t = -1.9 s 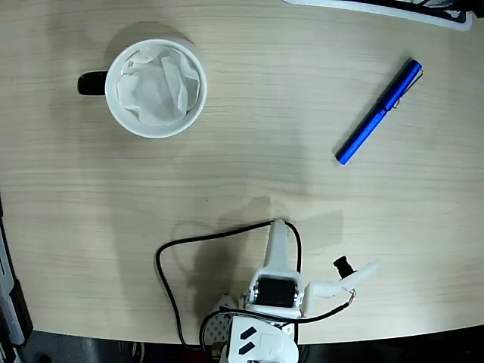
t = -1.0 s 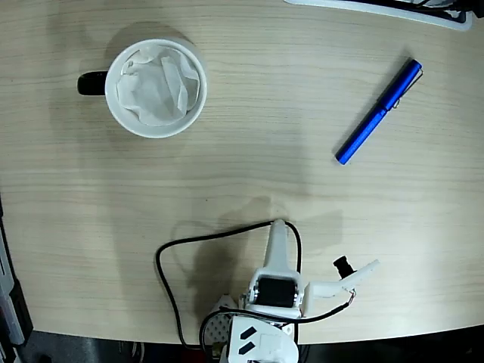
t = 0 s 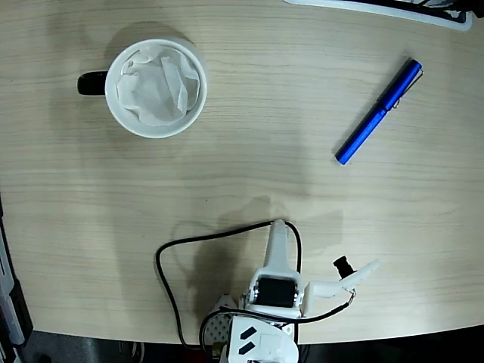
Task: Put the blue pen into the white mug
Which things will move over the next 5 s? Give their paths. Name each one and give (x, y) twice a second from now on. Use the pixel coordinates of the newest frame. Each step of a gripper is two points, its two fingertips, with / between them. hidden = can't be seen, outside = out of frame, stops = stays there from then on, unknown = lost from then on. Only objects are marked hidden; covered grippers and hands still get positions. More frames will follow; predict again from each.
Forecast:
blue pen: (379, 112) (379, 112) (379, 112) (379, 112) (379, 112) (379, 112) (379, 112) (379, 112) (382, 115) (377, 120) (355, 124)
gripper: (278, 223)/(278, 223) (278, 223)/(278, 223) (295, 222)/(295, 222) (358, 178)/(358, 178) (402, 132)/(399, 128) (423, 98)/(405, 82) (417, 93)/(399, 78) (409, 95)/(390, 80) (411, 86)/(399, 76) (406, 88)/(401, 83) (385, 96)/(380, 90)

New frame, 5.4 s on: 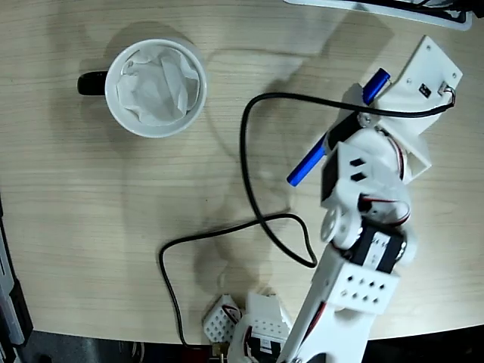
blue pen: (338, 127) (309, 112) (281, 138) (222, 137) (159, 120) (121, 91) (142, 66) (168, 62) stops
gripper: (372, 94)/(366, 89) (341, 85)/(333, 81) (304, 125)/(291, 124) (232, 159)/(218, 161) (177, 112)/(161, 116) (121, 87)/(108, 92) (126, 78)/(65, 101) (177, 124)/(177, 124) (313, 189)/(313, 189) (298, 204)/(298, 204) (283, 211)/(283, 211)

